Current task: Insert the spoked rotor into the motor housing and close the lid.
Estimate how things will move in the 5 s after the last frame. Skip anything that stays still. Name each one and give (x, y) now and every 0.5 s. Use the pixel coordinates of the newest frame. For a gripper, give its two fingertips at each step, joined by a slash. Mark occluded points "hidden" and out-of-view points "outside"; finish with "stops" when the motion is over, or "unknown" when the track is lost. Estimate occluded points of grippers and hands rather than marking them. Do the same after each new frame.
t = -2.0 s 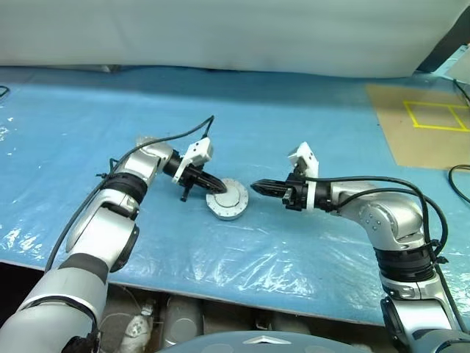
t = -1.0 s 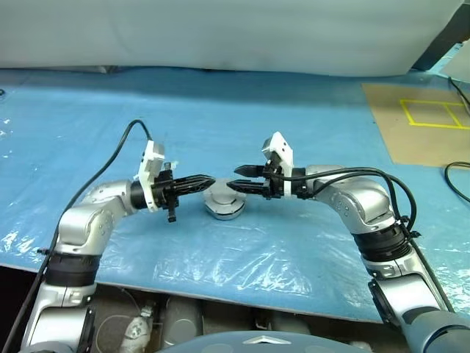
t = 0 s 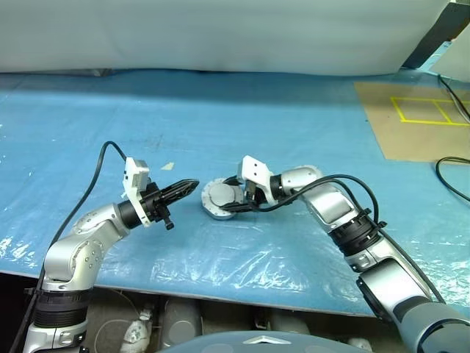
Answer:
left gripper: (199, 182)/(196, 180) (204, 184)/(201, 183) (208, 183)/(205, 182) (212, 181)/(209, 180) (216, 179)/(213, 178) (218, 177)/(215, 176) (218, 178)/(215, 177) (215, 180)/(212, 179) (211, 188)/(208, 187) (218, 188)/(215, 186) (220, 187)/(217, 185)
right gripper: (219, 207)/(222, 182) (216, 205)/(221, 182) (220, 202)/(226, 179) (223, 201)/(229, 178) (223, 202)/(230, 179) (220, 201)/(227, 179) (216, 200)/(223, 180) (214, 202)/(223, 181) (219, 201)/(228, 181) (217, 203)/(225, 182) (227, 200)/(237, 179)

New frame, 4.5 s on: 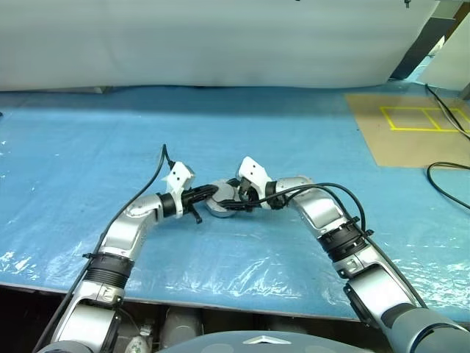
round silver lid: (223, 196) (224, 194) (225, 192) (225, 192) (222, 190) (217, 185) (216, 179) (219, 162) (214, 150) (212, 148) (218, 146)
round metal motor housing: (223, 200) (224, 198) (225, 196) (225, 196) (222, 194) (217, 189) (216, 183) (219, 165) (214, 153) (212, 152) (218, 150)
left gripper: (218, 188)/(215, 186) (220, 187)/(217, 185) (222, 186)/(220, 185) (222, 186)/(219, 185) (219, 187)/(217, 185) (220, 186)/(217, 186) (215, 182)/(212, 182) (189, 163)/(188, 166) (184, 154)/(184, 161) (191, 150)/(192, 161) (200, 143)/(200, 157)
right gripper: (217, 203)/(225, 182) (227, 200)/(237, 179) (237, 197)/(249, 175) (238, 197)/(243, 201) (219, 200)/(226, 204) (220, 193)/(225, 199) (223, 188)/(227, 193) (228, 172)/(232, 178) (224, 161)/(229, 169) (222, 159)/(228, 167) (226, 157)/(231, 165)

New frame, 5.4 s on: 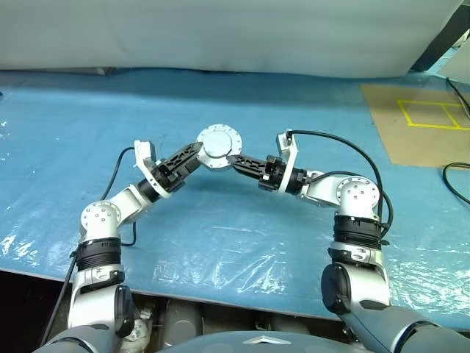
round silver lid: (219, 146) (212, 150) (210, 151) (206, 144) (188, 132) (157, 146) (126, 160) (128, 158) (120, 162) stops
round metal motor housing: (219, 149) (212, 153) (210, 154) (206, 148) (188, 135) (158, 149) (127, 163) (129, 163) (121, 166) stops
left gripper: (202, 142)/(203, 156) (210, 143)/(209, 155) (214, 142)/(213, 152) (210, 135)/(209, 145) (192, 123)/(191, 132) (161, 136)/(162, 144) (130, 150)/(134, 157) (98, 144)/(118, 137) (204, 178)/(196, 160) (229, 181)/(213, 161) (226, 176)/(210, 158)
right gripper: (226, 157)/(231, 165) (221, 161)/(227, 169) (219, 163)/(225, 170) (218, 159)/(224, 167) (219, 157)/(223, 164) (221, 160)/(225, 166) (222, 164)/(226, 168) (220, 166)/(224, 170) (241, 158)/(253, 152) (245, 158)/(259, 151) (243, 157)/(257, 149)

